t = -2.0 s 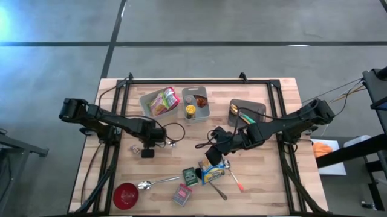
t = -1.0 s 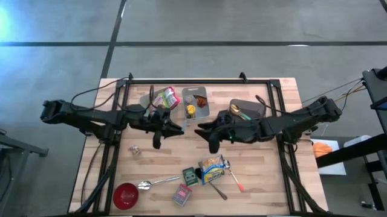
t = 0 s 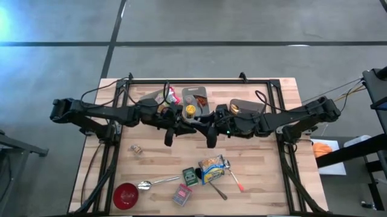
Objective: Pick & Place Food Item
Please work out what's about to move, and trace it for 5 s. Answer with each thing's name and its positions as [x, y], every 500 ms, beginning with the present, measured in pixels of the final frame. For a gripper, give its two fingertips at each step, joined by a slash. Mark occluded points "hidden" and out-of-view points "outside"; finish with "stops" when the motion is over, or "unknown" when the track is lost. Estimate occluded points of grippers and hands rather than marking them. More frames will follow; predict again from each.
teal-handled metal spoon: [198, 115] [200, 116] [212, 107] [226, 100] [239, 96] [242, 104] [244, 112] [244, 114] stops
robot's left gripper: [197, 129]/[196, 131] [197, 129]/[197, 130] [198, 125]/[196, 133] [190, 131]/[190, 139] [189, 131]/[189, 139] [187, 132]/[187, 140] [187, 132]/[188, 140] [187, 131]/[188, 139] [187, 131]/[188, 139] [187, 131]/[188, 139] [182, 133]/[184, 141]
robot's right gripper: [192, 124]/[194, 119] [192, 123]/[193, 122] [198, 120]/[198, 119] [225, 105]/[226, 105] [239, 104]/[239, 103] [247, 115]/[247, 114] [248, 117]/[248, 116] [245, 119]/[245, 119] [244, 121]/[245, 120] [241, 121]/[245, 116] [240, 120]/[245, 115]

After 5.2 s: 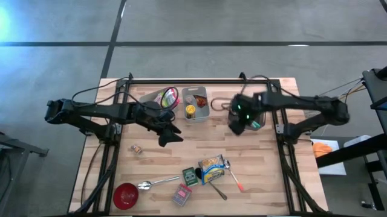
blue and yellow snack bag: [212, 168] [212, 168] [212, 168] [212, 168] [211, 169] [211, 169] [209, 171] [207, 174] [204, 177] [202, 179] [201, 181]
robot's left gripper: [181, 133]/[183, 141] [182, 132]/[183, 140] [178, 134]/[180, 142] [178, 134]/[179, 142] [177, 134]/[179, 142] [177, 134]/[179, 142] [177, 134]/[179, 142] [184, 135]/[183, 145] [194, 143]/[189, 150] [200, 153]/[193, 157] [205, 156]/[196, 159]
robot's right gripper: [234, 130]/[238, 126] [220, 152]/[225, 149] [219, 159]/[225, 157] [223, 170]/[228, 168] [217, 176]/[222, 173] [220, 175]/[220, 174] [217, 176]/[217, 176] [213, 173]/[213, 173] [209, 173]/[209, 173] [207, 176]/[207, 176] [208, 178]/[208, 178]

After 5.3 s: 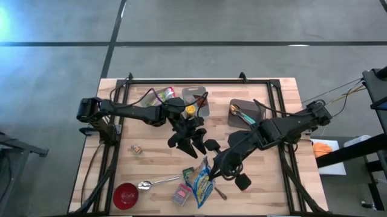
blue and yellow snack bag: [200, 183] [199, 180] [197, 177] [196, 175] [195, 173] [194, 172] [193, 164] [192, 155] [184, 138] [171, 116] [160, 104]
robot's left gripper: [205, 155]/[196, 159] [204, 159]/[194, 162] [203, 160]/[193, 163] [202, 160]/[198, 161] [202, 160]/[201, 160] [202, 159]/[202, 159] [199, 161]/[199, 161] [196, 153]/[196, 153] [188, 133]/[188, 133] [176, 110]/[176, 110] [162, 95]/[162, 95]
robot's right gripper: [209, 180]/[209, 180] [206, 177]/[206, 177] [205, 176]/[205, 176] [204, 174]/[204, 174] [204, 174]/[204, 174] [201, 168]/[201, 168] [203, 172]/[199, 165] [202, 165]/[198, 154] [205, 147]/[204, 136] [205, 149]/[204, 138] [205, 150]/[204, 139]

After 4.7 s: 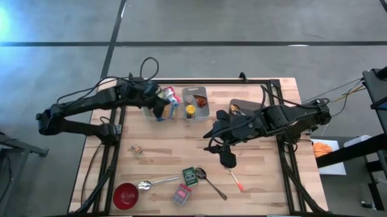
blue and yellow snack bag: [166, 107] [157, 102] [149, 99] [150, 100] [151, 102] [152, 104] stops
robot's left gripper: [170, 103]/[170, 103] [158, 92]/[158, 92] [146, 87]/[146, 87] [146, 90]/[146, 90] [153, 98]/[153, 98] [159, 104]/[159, 104] [157, 103]/[161, 106] [150, 96]/[156, 100] [143, 107]/[143, 107] [147, 113]/[147, 113] [148, 116]/[148, 116]

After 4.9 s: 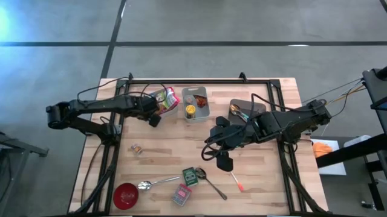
robot's left gripper: [148, 115]/[148, 115] [146, 106]/[149, 109] [144, 107]/[148, 110] [147, 105]/[151, 107] [138, 124]/[140, 127] [131, 133]/[135, 135] [135, 146]/[141, 146] [130, 151]/[141, 147] [133, 153]/[144, 147] [139, 153]/[146, 149] [139, 152]/[145, 149]
robot's right gripper: [205, 153]/[205, 143] [205, 153]/[206, 143] [205, 153]/[206, 143] [205, 153]/[205, 143] [205, 153]/[205, 143] [206, 153]/[206, 142] [219, 149]/[218, 139] [223, 147]/[220, 136] [226, 147]/[223, 137] stops

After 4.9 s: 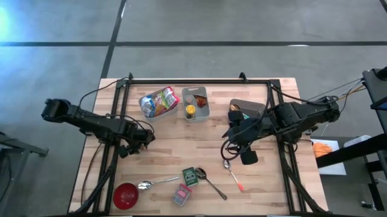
small clear spice jar: [140, 146] hidden hidden [180, 134] [184, 142] stops
robot's left gripper: [138, 152]/[145, 148] [139, 152]/[145, 150] [162, 147]/[167, 148] [184, 143]/[183, 145] [187, 151]/[186, 154] [186, 154]/[184, 158] [186, 155]/[183, 159] [186, 155]/[182, 159] [187, 153]/[183, 159] [188, 151]/[184, 156] [188, 148]/[185, 153]
robot's right gripper: [226, 149]/[223, 138] [226, 149]/[223, 138] [225, 149]/[221, 138] [208, 140]/[204, 129] [198, 140]/[193, 127] [195, 152]/[186, 136] [190, 155]/[180, 139] [188, 150]/[181, 140] [187, 149]/[183, 142] [187, 150]/[183, 143] [185, 146]/[182, 140]

